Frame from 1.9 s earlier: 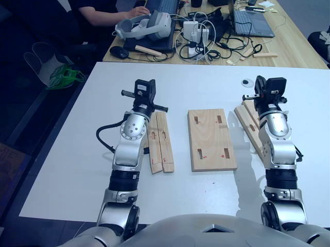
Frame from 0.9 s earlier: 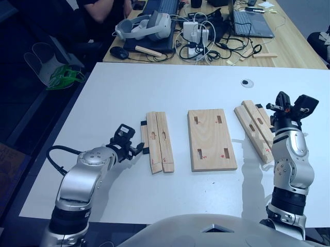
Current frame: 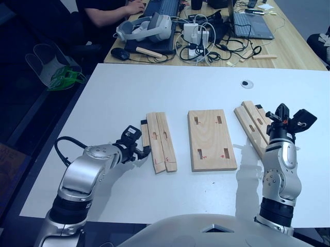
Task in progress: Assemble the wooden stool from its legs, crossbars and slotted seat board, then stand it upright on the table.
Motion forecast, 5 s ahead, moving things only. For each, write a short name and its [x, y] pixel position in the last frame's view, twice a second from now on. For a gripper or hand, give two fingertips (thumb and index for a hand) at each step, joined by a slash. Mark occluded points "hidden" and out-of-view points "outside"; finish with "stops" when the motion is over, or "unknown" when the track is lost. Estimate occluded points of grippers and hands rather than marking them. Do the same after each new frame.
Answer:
short wooden crossbar with black ends: [145, 136] [146, 136] [147, 133] [167, 114] [187, 95] [207, 76] [209, 81] [210, 83] [270, 75] [279, 109] [270, 110]
wooden leg marked 1: [156, 143] [159, 142] [161, 142] stops
wooden leg marked 3: [167, 142] [170, 139] [172, 140] stops
left gripper: [137, 142]/[151, 149] [141, 140]/[155, 147] [140, 140]/[148, 143] [157, 122]/[164, 127] [174, 104]/[181, 111] [191, 85]/[197, 96] [193, 90]/[200, 100] [193, 90]/[200, 100] [144, 36]/[168, 57] [158, 68]/[183, 82] [161, 71]/[185, 84]
right gripper: [282, 103]/[286, 105] [282, 102]/[285, 104] [283, 100]/[286, 102] [255, 91]/[261, 92] [228, 83]/[236, 83] [201, 74]/[211, 74] [207, 72]/[217, 73] [211, 68]/[220, 70] [270, 63]/[277, 63] [278, 99]/[285, 97] [268, 101]/[275, 100]
human hand: [141, 10]/[145, 6] [139, 8]/[143, 4] [139, 11]/[143, 7] [137, 10]/[141, 6] stops

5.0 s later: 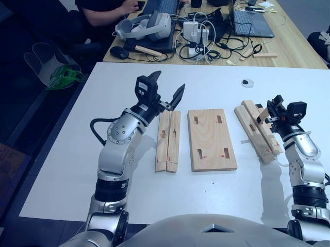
short wooden crossbar with black ends: [270, 110] [270, 110] [267, 110] [267, 110] [269, 110] [271, 110] [273, 111] [274, 111] [273, 111] [273, 112] [271, 100]
wooden leg marked 2: [262, 127] [263, 127] [260, 128] [260, 128] [262, 128] [264, 128] [265, 129] [266, 129] [265, 129] [265, 129] [263, 117]
short wooden crossbar with black ends: [266, 118] [266, 118] [265, 119] [265, 119] [267, 118] [268, 118] [269, 118] [269, 118] [269, 119] [269, 119] [276, 119]
left gripper: [161, 71]/[185, 84] [167, 63]/[192, 78] [167, 62]/[192, 77] [167, 64]/[191, 79] [166, 69]/[190, 82] [165, 74]/[188, 86] [164, 76]/[187, 87] [159, 81]/[182, 89] [155, 83]/[178, 89] [155, 83]/[178, 89] [151, 80]/[172, 81]
right gripper: [268, 101]/[275, 100] [269, 100]/[276, 99] [265, 101]/[272, 100] [272, 86]/[280, 86] [287, 62]/[297, 64] [301, 38]/[314, 41] [286, 56]/[300, 58] [276, 104]/[294, 104] [272, 134]/[291, 133] [265, 146]/[281, 146] [263, 136]/[278, 135]

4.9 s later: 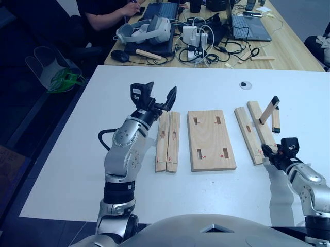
short wooden crossbar with black ends: [269, 110] [279, 59] [243, 61] [208, 64] [212, 65] [200, 63] [198, 47] [196, 51] [188, 84] [181, 110] [180, 113]
wooden leg marked 1: [163, 140] [163, 140] [163, 140] [163, 140] [163, 140] [163, 140] [163, 140] [159, 140] [153, 139] stops
wooden leg marked 3: [174, 141] [174, 141] [174, 141] [174, 141] [174, 141] [174, 141] [174, 141] [171, 140] [166, 138] stops
wooden leg marked 2: [262, 127] [263, 76] [228, 79] [193, 82] [195, 81] [181, 78] [175, 64] [170, 62] [162, 85] [158, 109] [157, 110]
slotted wooden seat board: [211, 139] [211, 139] [211, 139] [211, 139] [211, 139] [211, 139] [210, 139] [203, 138] [195, 137] stops
left gripper: [154, 82]/[176, 86] [140, 70]/[157, 63] [151, 64]/[166, 56] [161, 58]/[175, 50] [168, 53]/[177, 47] [154, 52]/[161, 47] [148, 35]/[158, 24] [144, 32]/[155, 22] [143, 53]/[153, 51] [146, 78]/[154, 78] [144, 82]/[153, 80]
right gripper: [262, 145]/[277, 144] [265, 103]/[282, 100] [239, 108]/[254, 101] [213, 113]/[226, 101] [214, 113]/[227, 101] [220, 119]/[232, 103] [227, 146]/[233, 139] [223, 158]/[226, 155] [227, 137]/[232, 134] [254, 110]/[258, 108] [251, 108]/[255, 107]
human hand: [136, 12]/[141, 9] [136, 8]/[141, 5] [136, 7]/[141, 4] [136, 7]/[140, 4] [137, 6]/[142, 3] [138, 5]/[144, 2] [135, 8]/[140, 4] [135, 10]/[139, 6] [137, 10]/[141, 6] [135, 5]/[140, 1] [149, 4]/[155, 1]

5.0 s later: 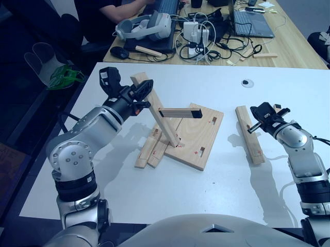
short wooden crossbar with black ends: [180, 113] [186, 120] [189, 119] [192, 118] stops
wooden leg marked 2: [157, 110] [160, 110] [163, 108] stops
slotted wooden seat board: [195, 137] [194, 132] [196, 126] [197, 122] stops
left gripper: [144, 82]/[153, 80] [145, 89]/[159, 85] [149, 74]/[164, 74] [150, 70]/[166, 73] [138, 104]/[155, 111] [126, 138]/[143, 150] [121, 127]/[140, 136] [124, 131]/[142, 141] [129, 138]/[146, 149] stops
right gripper: [251, 108]/[255, 107] [251, 101]/[255, 101] [248, 101]/[252, 100] [246, 100]/[251, 100] [249, 102]/[253, 102] [251, 104]/[255, 103] stops

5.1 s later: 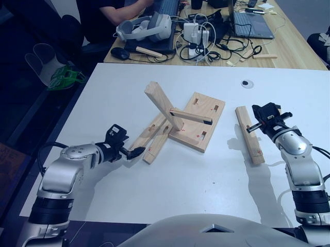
wooden leg marked 1: [148, 133] [148, 133] [147, 132] [139, 105] [156, 33] [188, 13] [207, 18] [213, 13] [218, 7] [234, 24] [249, 85]
left gripper: [128, 137]/[145, 148] [128, 140]/[145, 151] [129, 143]/[142, 150] [125, 123]/[139, 127] [140, 51]/[158, 58] [164, 31]/[181, 46] [172, 33]/[189, 55] [165, 21]/[185, 49] [159, 9]/[182, 42] [120, 52]/[149, 75] [155, 104]/[171, 123]
right gripper: [252, 106]/[256, 105] [252, 106]/[256, 105] [252, 106]/[256, 105] [259, 97]/[263, 97] [244, 33]/[252, 32] [227, 1]/[239, 0] [232, 0]/[245, 0] [248, 0]/[261, 0] [265, 0]/[278, 0] [267, 12]/[278, 12] [261, 64]/[271, 65]

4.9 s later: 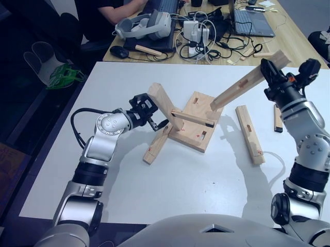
short wooden crossbar with black ends: [193, 119] [195, 120] [206, 119] [215, 119] [219, 120] [232, 114] [236, 113] stops
wooden leg marked 1: [250, 81] [245, 102] [247, 106] [249, 109] [252, 107] [254, 102] [255, 101] [254, 103] [254, 102] [254, 97] [257, 102]
wooden leg marked 2: [166, 107] [169, 108] [179, 112] [188, 116] [192, 118] [210, 120] [217, 123] [218, 125] [218, 125] [218, 122] [220, 125]
slotted wooden seat board: [197, 122] [198, 122] [200, 122] [201, 123] [204, 123] [209, 122] stops
left gripper: [153, 101]/[169, 120] [164, 114]/[180, 132] [177, 116]/[196, 134] [187, 116]/[207, 135] [182, 112]/[200, 128] [180, 109]/[199, 124] [185, 108]/[205, 124] [186, 107]/[205, 123] [185, 107]/[205, 122] [181, 102]/[202, 118] [98, 45]/[132, 38]
right gripper: [262, 59]/[272, 61] [256, 82]/[265, 83] [257, 86]/[267, 87] [259, 88]/[268, 90] [259, 87]/[269, 88] [256, 84]/[267, 85] [255, 84]/[266, 85] [255, 87]/[266, 87] [245, 103]/[261, 98] [258, 57]/[275, 52] [220, 108]/[225, 103]
human hand: [143, 4]/[148, 1] [150, 3]/[156, 1] [150, 3]/[155, 1] [150, 4]/[155, 1] [150, 7]/[156, 3] [152, 7]/[158, 4] [148, 6]/[152, 2] [151, 6]/[156, 2] [152, 8]/[157, 4] [143, 5]/[148, 1] [144, 5]/[150, 1]

